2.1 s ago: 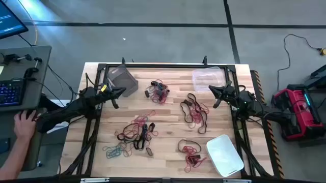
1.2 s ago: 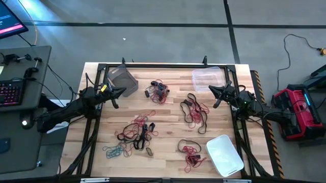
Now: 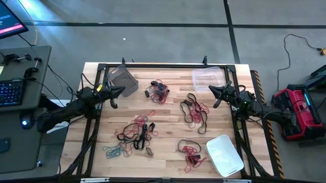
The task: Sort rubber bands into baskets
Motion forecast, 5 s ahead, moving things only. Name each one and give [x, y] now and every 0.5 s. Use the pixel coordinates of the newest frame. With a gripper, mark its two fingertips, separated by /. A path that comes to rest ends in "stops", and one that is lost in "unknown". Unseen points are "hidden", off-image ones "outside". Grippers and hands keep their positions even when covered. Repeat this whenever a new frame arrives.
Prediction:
robot's left gripper: [126, 87]/[126, 87] [127, 92]/[127, 92] [127, 94]/[127, 94] [129, 94]/[129, 94] [129, 96]/[129, 96] [136, 101]/[136, 101] [141, 108]/[141, 108] [138, 119]/[138, 120] [129, 133]/[129, 135] [118, 147]/[117, 149] [112, 146]/[112, 147]

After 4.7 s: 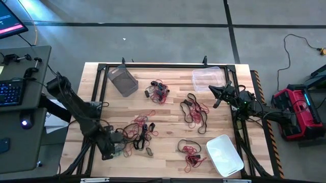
robot's left gripper: [114, 145]/[114, 147] [111, 146]/[111, 148] [111, 145]/[111, 149] [110, 149]/[110, 149] [117, 143]/[117, 143] [133, 124]/[133, 124] [136, 98]/[136, 98] [124, 74]/[124, 74] [125, 75]/[125, 75] [124, 80]/[124, 80] [127, 80]/[128, 82]

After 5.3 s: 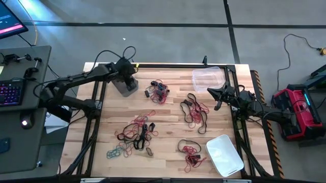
teal rubber band: [143, 120] [143, 120] [143, 120] hidden hidden hidden hidden [146, 116] [137, 99] [128, 86] [126, 84]
robot's left gripper: [132, 76]/[134, 80] [140, 97]/[140, 100] [145, 112]/[146, 115] [148, 115]/[149, 119] [146, 117]/[147, 120] [146, 118]/[147, 121] [148, 117]/[148, 118] [152, 112]/[152, 112] [139, 90]/[139, 90] [125, 75]/[125, 75] [122, 80]/[122, 80]

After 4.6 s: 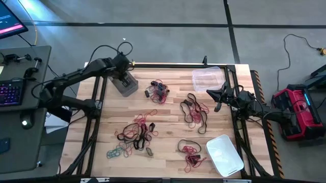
robot's left gripper: [124, 75]/[124, 75] [122, 81]/[122, 81] [123, 81]/[124, 82] [125, 79]/[127, 82] [129, 98]/[130, 102] [122, 125]/[122, 128] [117, 140]/[117, 144] [114, 146]/[114, 151] [115, 147]/[115, 151] [114, 150]/[113, 151] [114, 150]/[114, 150]

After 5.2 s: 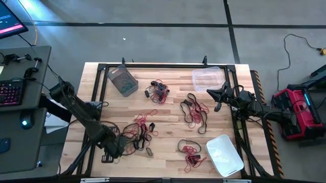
gray-green rubber band: [116, 157] [115, 157] [114, 157] [114, 157] [115, 157] [115, 157] [115, 157] [115, 157] [120, 154] [119, 149] [117, 143]
teal rubber band: hidden hidden hidden hidden hidden hidden hidden hidden [122, 143] [127, 142] [132, 141]
robot's left gripper: [114, 148]/[114, 148] [111, 143]/[111, 143] [109, 140]/[109, 141] [115, 142]/[115, 142] [113, 142]/[113, 144] [114, 142]/[112, 145] [114, 143]/[113, 145] [117, 146]/[117, 146] [126, 135]/[126, 135] [132, 118]/[132, 118] [133, 112]/[134, 112]

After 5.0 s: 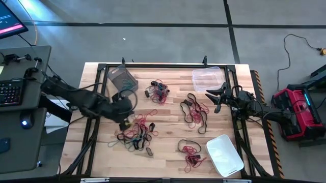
teal rubber band: [132, 131] [137, 129] [140, 127] [143, 128] [145, 124] [148, 114] [146, 94] [133, 86] [127, 83] stops
robot's left gripper: [133, 112]/[134, 112] [140, 105]/[140, 105] [144, 111]/[144, 111] [149, 124]/[149, 124] [152, 116]/[152, 116] [150, 111]/[150, 111] [146, 86]/[146, 86] [124, 70]/[124, 70] [123, 71]/[123, 71] [124, 75]/[126, 76] [133, 72]/[135, 74]

